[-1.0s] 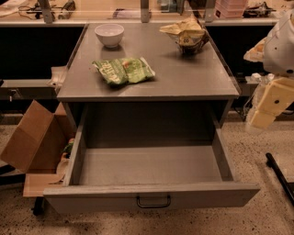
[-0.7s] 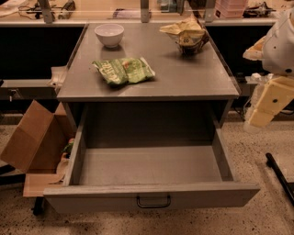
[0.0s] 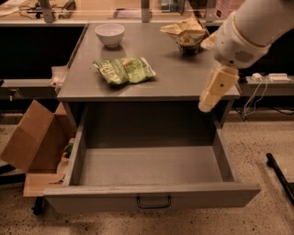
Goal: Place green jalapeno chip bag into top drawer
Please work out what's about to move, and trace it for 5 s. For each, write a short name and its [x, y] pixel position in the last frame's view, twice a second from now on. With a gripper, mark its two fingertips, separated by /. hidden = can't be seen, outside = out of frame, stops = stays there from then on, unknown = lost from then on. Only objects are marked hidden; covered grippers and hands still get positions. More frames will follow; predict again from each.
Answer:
green jalapeno chip bag: [124, 71] [124, 71] [124, 71] [124, 71] [124, 71] [124, 71] [124, 71] [124, 71] [124, 71] [124, 68] [126, 58]
robot gripper: [204, 109]/[201, 45] [186, 102]/[185, 43] [170, 96]/[169, 40] [155, 91]/[154, 37] [140, 86]/[139, 35] [132, 86]/[133, 39] [124, 87]/[127, 42] [117, 87]/[123, 49] [115, 86]/[121, 60] [116, 74]/[118, 64] [119, 60]/[122, 54]

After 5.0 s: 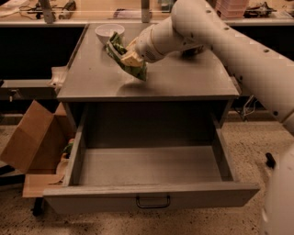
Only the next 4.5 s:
green jalapeno chip bag: [126, 58] [137, 51] [132, 59] [135, 81] [137, 103] [145, 124] [153, 139] [158, 146] [160, 150] [154, 151]
robot gripper: [119, 60]/[122, 54] [133, 53]/[135, 46] [128, 62]/[130, 55] [130, 84]/[132, 76] [133, 106]/[134, 97] [141, 127]/[142, 120] [148, 141]/[149, 134] [153, 148]/[154, 141] [155, 151]/[157, 145] [157, 164]/[159, 133]

